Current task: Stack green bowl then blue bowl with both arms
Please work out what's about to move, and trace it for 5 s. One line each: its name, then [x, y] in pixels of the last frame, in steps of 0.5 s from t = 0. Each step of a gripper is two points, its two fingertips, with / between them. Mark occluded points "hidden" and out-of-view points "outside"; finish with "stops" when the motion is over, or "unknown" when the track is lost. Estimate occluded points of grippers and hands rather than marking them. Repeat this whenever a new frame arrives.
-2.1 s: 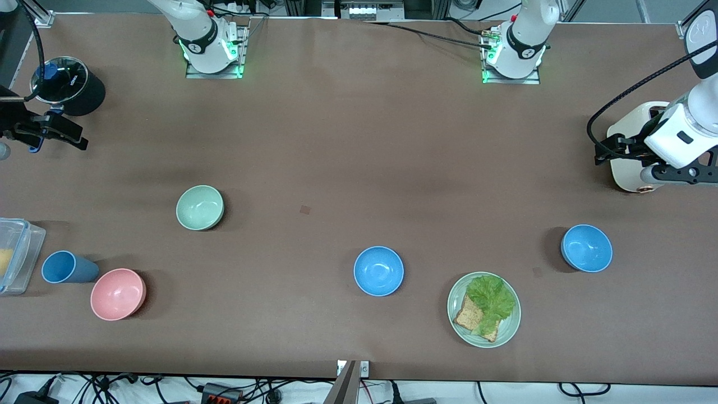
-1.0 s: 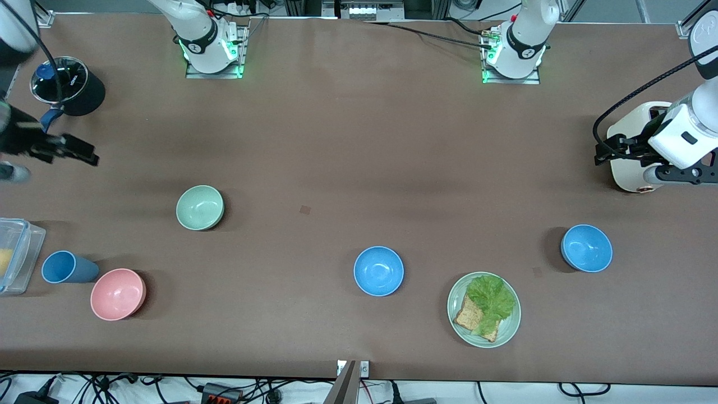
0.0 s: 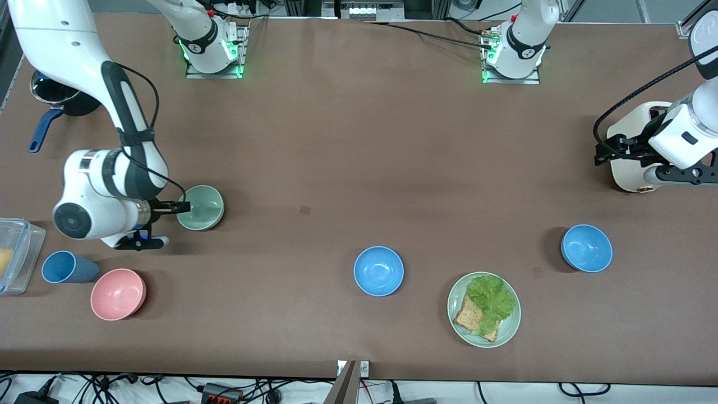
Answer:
green bowl: [200, 208] [215, 210] [230, 211] [288, 198] [329, 188] [336, 188] stops
robot's left gripper: [597, 162]/[639, 164] [597, 162]/[639, 164] [597, 162]/[639, 164] [597, 162]/[639, 164] [597, 162]/[639, 164] [597, 163]/[639, 164] [596, 164]/[637, 165] [599, 176]/[638, 176] [604, 192]/[641, 190] [605, 229]/[640, 229] [599, 249]/[630, 251]
robot's right gripper: [156, 205]/[186, 205] [174, 208]/[192, 208] [196, 211]/[197, 211] [268, 204]/[269, 204] [310, 186]/[312, 186] [318, 188]/[321, 188] [284, 197]/[309, 197] [190, 200]/[230, 203] [121, 201]/[161, 211] [47, 196]/[88, 202] [23, 176]/[68, 179]

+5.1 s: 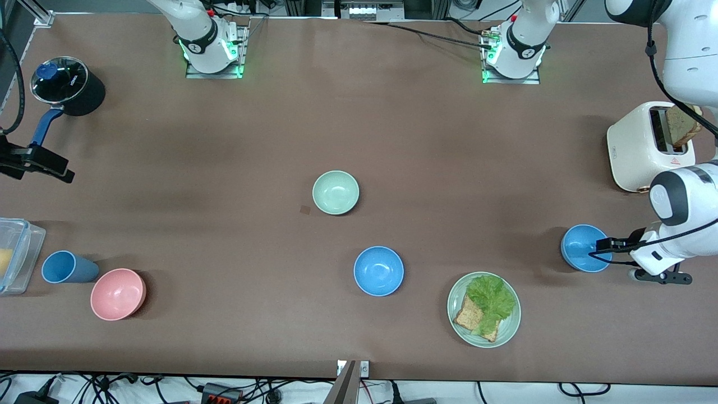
blue bowl: [587, 248] [587, 248] [591, 249] [578, 246] [527, 236] [456, 223] [369, 203] [337, 190] stops
robot's left gripper: [598, 249]/[628, 251] [603, 250]/[619, 253] [605, 254]/[613, 256] [599, 254]/[601, 255] [570, 245]/[571, 245] [474, 227]/[475, 227] [390, 200]/[392, 200] [358, 188]/[359, 187] [355, 184]/[357, 184] [354, 191]/[366, 188] [362, 209]/[391, 199]
robot's right gripper: [25, 175]/[70, 178] [43, 169]/[86, 173] [42, 159]/[85, 162] stops

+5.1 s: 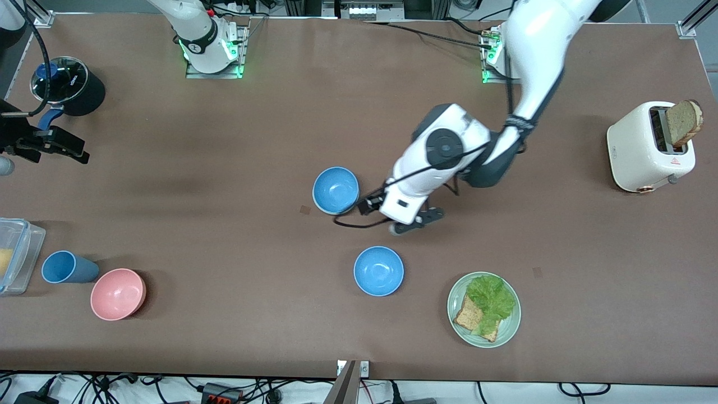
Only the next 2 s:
robot's left gripper: [367, 211]/[396, 201] [440, 233]/[473, 231] [525, 237]/[559, 247] [586, 198]/[625, 209] [591, 159]/[633, 167]

